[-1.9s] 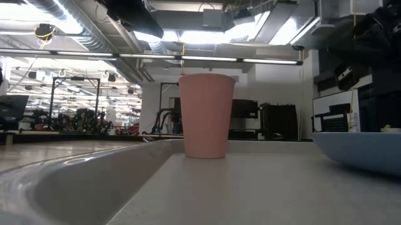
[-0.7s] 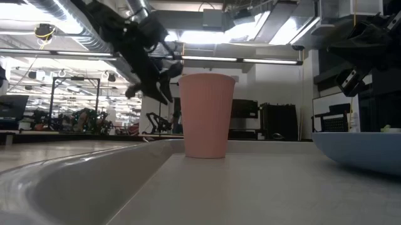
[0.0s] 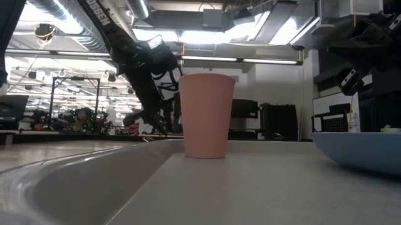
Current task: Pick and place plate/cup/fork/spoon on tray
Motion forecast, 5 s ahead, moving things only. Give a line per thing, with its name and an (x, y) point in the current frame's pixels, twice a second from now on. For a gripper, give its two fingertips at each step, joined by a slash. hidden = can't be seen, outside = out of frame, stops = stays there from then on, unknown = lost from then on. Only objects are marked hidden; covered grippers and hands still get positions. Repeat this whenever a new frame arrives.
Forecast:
metal spoon: (147, 141) (147, 141) (143, 141) (128, 144) (117, 144) stops
robot's left gripper: (168, 134)/(173, 132) (163, 142)/(168, 141) (154, 150)/(159, 148) (122, 143)/(128, 143) (134, 127)/(137, 128) (123, 126)/(124, 127) (122, 128)/(122, 129) (125, 133)/(124, 134) (125, 137)/(124, 138) (123, 144)/(122, 145) (123, 145)/(123, 145)

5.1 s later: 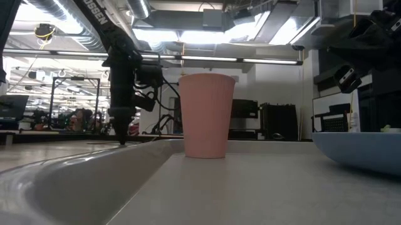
metal spoon: (115, 144) (141, 111) (166, 78) (192, 46) (236, 12) (255, 33) (224, 89) (172, 150) (228, 166) (249, 184) (249, 184)
robot's left gripper: (123, 145)/(123, 145) (138, 125)/(138, 125) (152, 102)/(152, 102) (189, 42)/(189, 42) outside (269, 12)/(269, 12) (213, 117)/(213, 117) (182, 142)/(189, 137) (195, 140)/(202, 136) (262, 65)/(268, 58) (233, 27)/(233, 27)
robot's right gripper: (331, 49)/(331, 49) (331, 49)/(331, 49) (331, 49)/(331, 49) (344, 39)/(343, 39) (353, 36)/(353, 36) stops

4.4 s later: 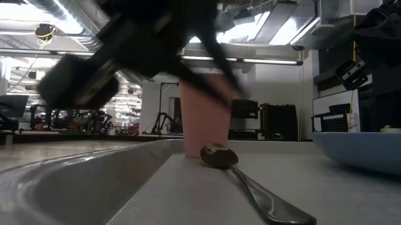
robot's left gripper: (235, 107)/(242, 100) (239, 4)/(240, 3) (220, 96)/(220, 96) (228, 128)/(228, 128) (220, 140)/(220, 140) (212, 146)/(212, 146) (200, 150)/(200, 150) (168, 109)/(168, 109) (158, 84)/(158, 84) (145, 86)/(149, 86) (142, 115)/(147, 116)
robot's right gripper: (355, 36)/(355, 36) (355, 36)/(355, 36) (346, 42)/(346, 42) stops

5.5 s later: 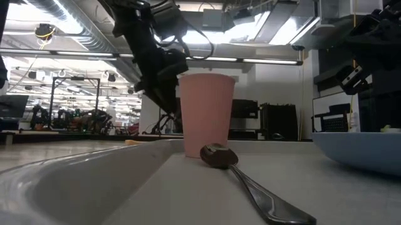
fork with peach handle: (143, 142) (143, 142) (143, 142) (143, 142) (143, 142) (143, 142) (154, 132) (182, 83) hidden hidden (296, 47)
robot's left gripper: (171, 112)/(176, 112) (174, 112)/(179, 111) (162, 140)/(166, 141) (163, 139)/(167, 140) (154, 138)/(158, 140) (143, 147)/(147, 149) (145, 147)/(147, 148) (179, 90)/(183, 89) (208, 26)/(214, 21) outside (285, 38)/(297, 25)
robot's right gripper: (346, 44)/(346, 44) (346, 43)/(346, 44) (342, 46)/(342, 46) (342, 46)/(342, 46) (342, 46)/(342, 46) (342, 46)/(342, 46) (342, 46)/(342, 46) (342, 46)/(342, 46) (372, 29)/(372, 30) outside outside

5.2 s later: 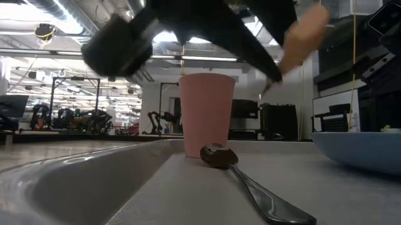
fork with peach handle: (296, 47) (292, 130) (301, 133) (314, 134) (321, 158) (328, 182) stops
robot's left gripper: (281, 71)/(294, 59) (278, 149)/(291, 139) (294, 145)/(313, 129) (294, 144)/(314, 128) (296, 153)/(320, 134) (292, 160)/(317, 140) (312, 114)/(340, 90) outside outside (122, 17)/(114, 8) (110, 54)/(104, 48)
robot's right gripper: outside outside outside outside outside outside outside outside (389, 15)/(388, 16) (388, 4)/(388, 5) outside

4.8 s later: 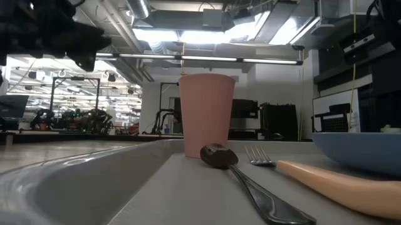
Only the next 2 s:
robot's left gripper: (111, 39)/(104, 32) (105, 68)/(98, 62) (106, 60)/(101, 55) (108, 65)/(103, 61) (108, 65)/(103, 61)
robot's right gripper: outside outside/(374, 0) stops

